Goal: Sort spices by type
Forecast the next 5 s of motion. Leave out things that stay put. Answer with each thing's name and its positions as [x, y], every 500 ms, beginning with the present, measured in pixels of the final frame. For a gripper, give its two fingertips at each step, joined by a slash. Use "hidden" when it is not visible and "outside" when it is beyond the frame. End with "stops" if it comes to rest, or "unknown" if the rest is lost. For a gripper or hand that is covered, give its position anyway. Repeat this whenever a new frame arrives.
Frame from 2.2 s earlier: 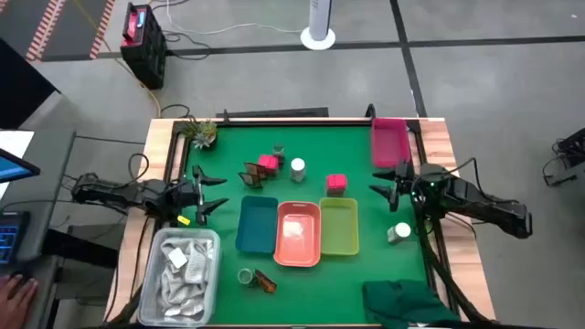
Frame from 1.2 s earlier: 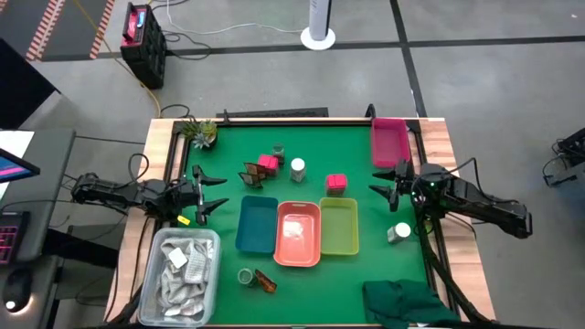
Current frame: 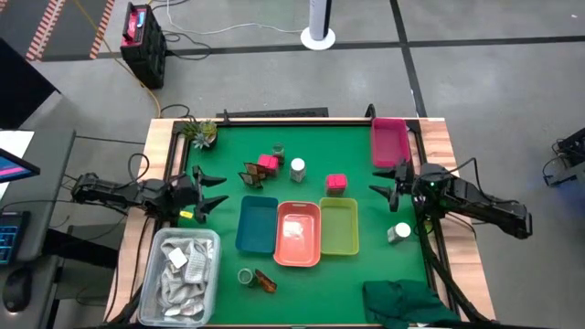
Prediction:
dark brown spice packet: [250, 180] [250, 180] [250, 180] [250, 180] [250, 180] [250, 180] [251, 180] [253, 183] [256, 191] [259, 220] hidden
robot's left gripper: [226, 181]/[228, 196] [225, 177]/[228, 192] [220, 162]/[226, 176] [242, 163]/[246, 178] [254, 166]/[255, 181] [253, 169]/[252, 185] [251, 171]/[251, 181] [253, 167]/[253, 167] [255, 184]/[255, 184] [258, 215]/[258, 215] [259, 238]/[259, 238]
robot's right gripper: [369, 187]/[373, 174] [369, 184]/[372, 171] [372, 169]/[374, 160] [358, 178]/[361, 166] [350, 181]/[352, 168] [349, 189]/[351, 175] stops

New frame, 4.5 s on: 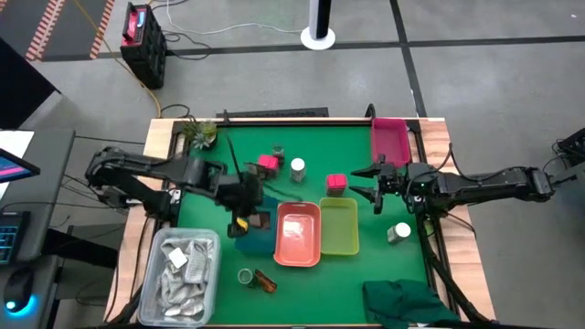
dark brown spice packet: [259, 220] hidden hidden hidden hidden hidden hidden [257, 207] stops
robot's left gripper: [258, 215]/[258, 215] [259, 238]/[259, 238] [256, 239]/[256, 239] [255, 235]/[255, 235] [257, 224]/[257, 224] [261, 209]/[261, 209] [256, 205]/[256, 205] [256, 203]/[256, 203] [257, 203]/[257, 203] [257, 202]/[257, 203] [258, 198]/[259, 205]

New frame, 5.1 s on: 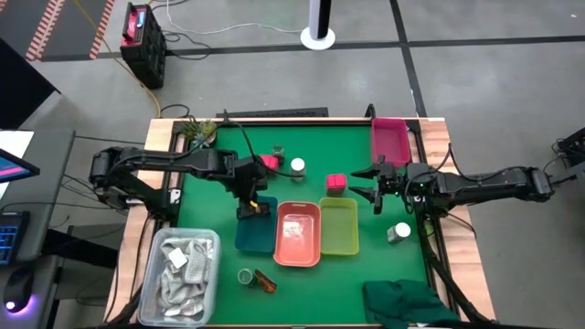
red-orange spice packet: [265, 281] [265, 281] [265, 281] [265, 281] [265, 281] [265, 281] [265, 278] hidden [256, 228] stops
robot's left gripper: [259, 198]/[259, 204] [263, 204]/[262, 211] [267, 238]/[265, 246] [271, 257]/[267, 270] [273, 271]/[267, 284] [270, 274]/[266, 282] [265, 276]/[265, 276] [263, 256]/[263, 256] [254, 223]/[254, 223] [254, 217]/[254, 217] [254, 225]/[254, 225]

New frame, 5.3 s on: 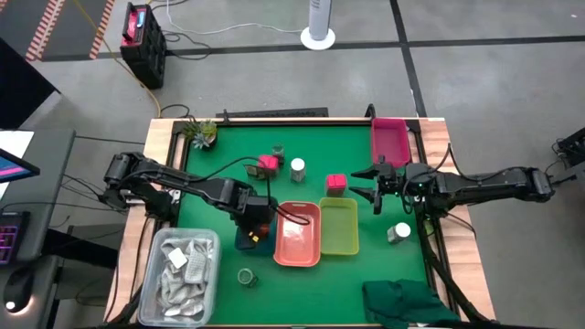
olive-brown spice packet: [255, 170] [255, 170] [255, 170] [255, 170] hidden hidden [255, 170] [256, 171] [262, 171] [270, 186] [283, 223]
robot's left gripper: [256, 227]/[256, 229] [256, 226]/[256, 232] [259, 223]/[258, 230] [260, 216]/[259, 223] [260, 187]/[260, 194] [255, 166]/[255, 176] [253, 161]/[253, 171] [252, 164]/[252, 173] [253, 167]/[253, 167] [275, 176]/[275, 176] [280, 224]/[280, 224]

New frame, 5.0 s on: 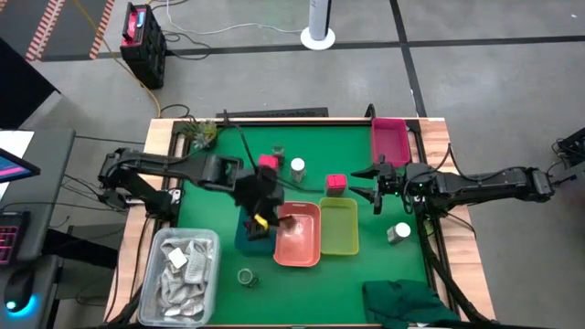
olive-brown spice packet: [283, 223] [272, 243] [256, 239] hidden hidden hidden hidden hidden [256, 246] stops
robot's left gripper: [280, 224]/[280, 224] [264, 240]/[264, 240] [250, 236]/[250, 236] [250, 238]/[250, 238] [251, 243]/[251, 243] [251, 244]/[251, 250] [258, 238]/[258, 247] [260, 256]/[258, 266] [258, 258]/[253, 276] [259, 264]/[250, 280] [267, 274]/[255, 289]

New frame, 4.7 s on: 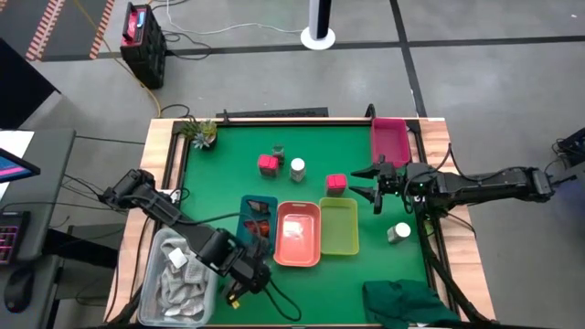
robot's left gripper: [263, 269]/[252, 285] [267, 264]/[258, 280] [268, 223]/[264, 243] [258, 201]/[256, 222] [247, 209]/[243, 228] [254, 246]/[245, 261] [264, 274]/[259, 292] [251, 273]/[246, 291] [253, 270]/[244, 290] [253, 267]/[241, 285] [251, 271]/[244, 282]

